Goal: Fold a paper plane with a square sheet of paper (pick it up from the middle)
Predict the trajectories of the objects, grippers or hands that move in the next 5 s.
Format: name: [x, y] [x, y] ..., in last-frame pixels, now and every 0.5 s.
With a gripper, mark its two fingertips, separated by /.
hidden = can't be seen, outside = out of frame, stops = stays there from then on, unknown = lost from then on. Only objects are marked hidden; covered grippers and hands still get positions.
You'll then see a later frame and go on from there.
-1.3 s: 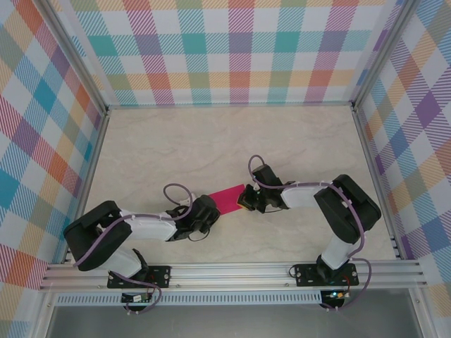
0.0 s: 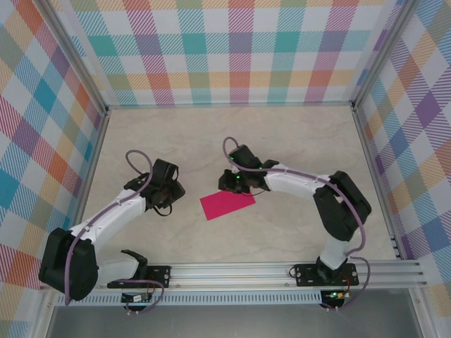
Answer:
robot's left gripper: [171, 198]/[179, 192] [164, 198]/[174, 190] [165, 198]/[175, 191] [169, 200]/[183, 190] [180, 204]/[193, 194] [198, 214]/[212, 205] [198, 214]/[213, 204] [204, 218]/[218, 208] [209, 220]/[223, 211] stops
robot's right gripper: [221, 188]/[224, 188] [204, 201]/[207, 201] [221, 222]/[225, 221] [235, 198]/[246, 198] [233, 191]/[244, 191] [227, 184]/[236, 185] [226, 189]/[233, 191] [230, 195]/[238, 197] stops

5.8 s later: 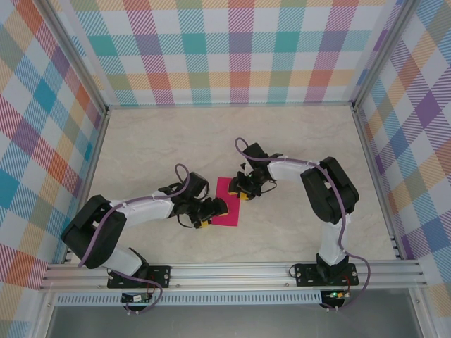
robot's left gripper: [211, 222]/[226, 214] [210, 222]/[225, 214] [211, 222]/[226, 215] [214, 222]/[228, 215] [222, 213]/[233, 207] [226, 210]/[236, 205] [226, 212]/[233, 208] [228, 208]/[234, 205] [227, 209]/[229, 207] stops
robot's right gripper: [230, 194]/[238, 197] [230, 194]/[237, 197] [230, 194]/[237, 197] [230, 194]/[237, 197] [231, 194]/[236, 196] [231, 195]/[236, 197] [231, 195]/[236, 197] [231, 194]/[236, 196] [232, 193]/[240, 197] [229, 205]/[235, 207] [232, 207]/[233, 207]

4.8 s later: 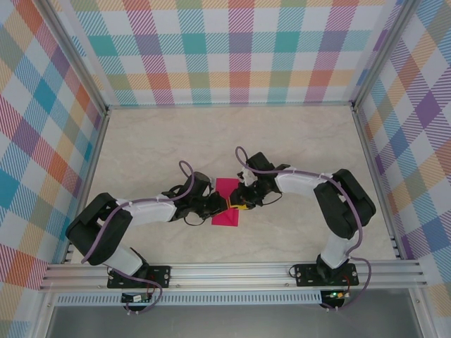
robot's right gripper: [230, 206]/[234, 207] [233, 205]/[233, 205] [236, 206]/[236, 206] [236, 204]/[236, 204] [237, 206]/[237, 206] [237, 205]/[237, 205] [237, 206]/[237, 206] [237, 206]/[237, 206] [237, 206]/[237, 206] [237, 206]/[238, 206] [237, 199]/[240, 199]

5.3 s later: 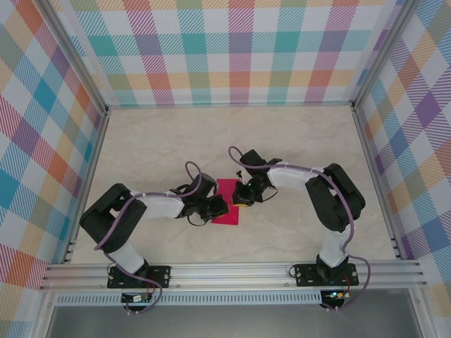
robot's left gripper: [226, 213]/[228, 212] [227, 208]/[228, 208] [221, 204]/[223, 203] [218, 204]/[220, 204] [216, 201]/[218, 200] [220, 205]/[221, 205] stops
robot's right gripper: [234, 204]/[236, 205] [236, 207]/[237, 207] [236, 207]/[237, 207] [236, 207]/[237, 207] [236, 207]/[237, 207] [236, 207]/[236, 207] [229, 201]/[230, 201] [229, 219]/[230, 219] [231, 221]/[232, 221] stops

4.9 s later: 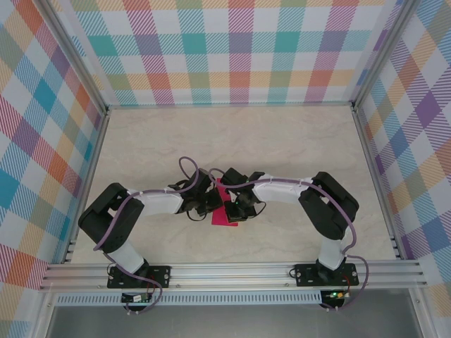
robot's left gripper: [221, 205]/[221, 205] [220, 206]/[220, 206] [220, 206]/[220, 206] [220, 206]/[220, 206] [220, 206]/[220, 206] [220, 206]/[220, 206] [221, 205]/[221, 205] [227, 211]/[227, 211] [230, 213]/[230, 213] [224, 207]/[224, 207] [211, 197]/[211, 197]

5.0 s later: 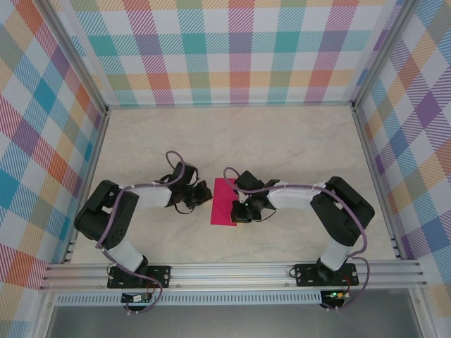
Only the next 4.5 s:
robot's left gripper: [210, 197]/[210, 197] [213, 194]/[213, 194] [219, 203]/[219, 203] [218, 203]/[218, 203] [217, 203]/[217, 203] [215, 204]/[217, 203] [207, 197]/[216, 191] [204, 205]/[213, 198] [211, 206]/[221, 199] [218, 206]/[227, 201]
robot's right gripper: [234, 222]/[234, 222] [234, 222]/[234, 222] [230, 217]/[230, 217] [223, 213]/[223, 213] [233, 222]/[233, 222] [242, 219]/[245, 219] [231, 195]/[240, 196] [228, 201]/[234, 200] [234, 201]/[235, 201] [235, 201]/[236, 201]

